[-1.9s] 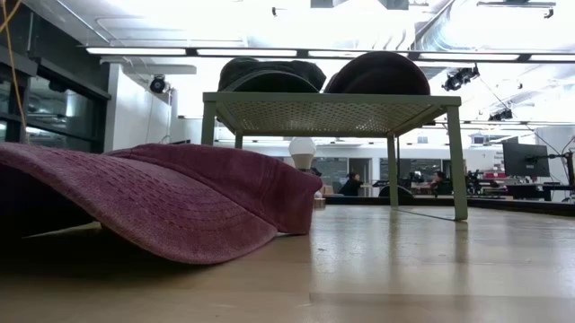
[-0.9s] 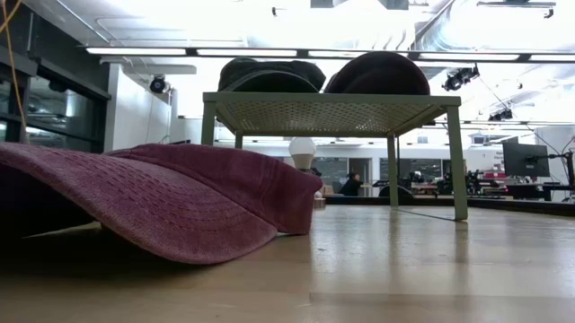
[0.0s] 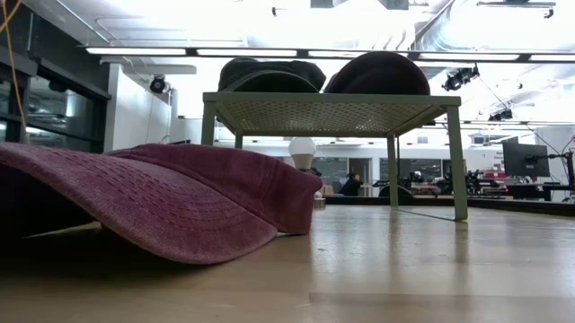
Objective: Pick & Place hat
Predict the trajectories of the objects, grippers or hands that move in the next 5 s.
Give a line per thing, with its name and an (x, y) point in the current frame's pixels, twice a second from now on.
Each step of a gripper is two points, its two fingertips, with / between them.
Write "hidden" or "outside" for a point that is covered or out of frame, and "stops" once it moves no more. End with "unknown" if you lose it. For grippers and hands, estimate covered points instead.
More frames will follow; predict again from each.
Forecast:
black baseball cap: hidden hidden hidden hidden hidden (306, 3) (303, 5) (308, 6) (301, 7) (293, 8) (284, 12)

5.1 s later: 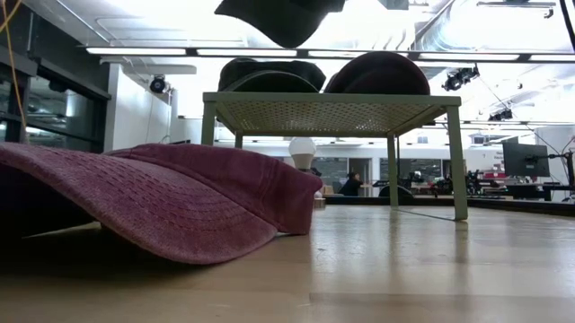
black baseball cap: (282, 13) (296, 7) (314, 7) hidden hidden (320, 3) (299, 5) (277, 7) (273, 18) (275, 31) (278, 42)

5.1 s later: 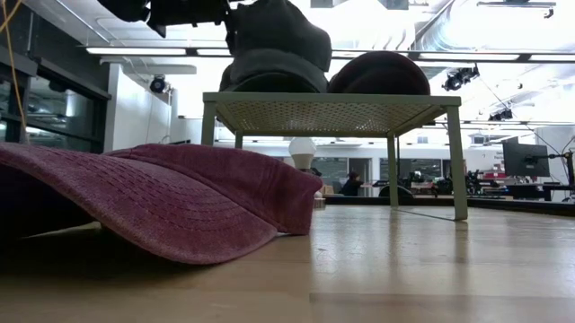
robot's left gripper: (272, 2)/outside outside outside outside (145, 44)/(146, 21) (111, 72)/(113, 51) (80, 88)/(86, 63) (85, 125)/(123, 93) (105, 172)/(153, 153) (106, 192)/(155, 173) (107, 185)/(120, 179)

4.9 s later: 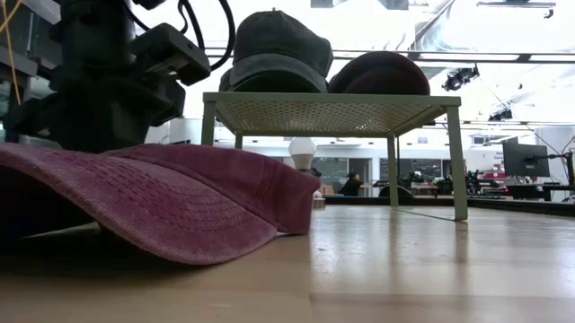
faded maroon visor hat: (156, 198) (128, 190) hidden hidden hidden hidden hidden hidden hidden hidden hidden
robot's left gripper: (106, 186)/(127, 178) (79, 141)/(80, 141) outside outside outside outside outside outside outside outside outside

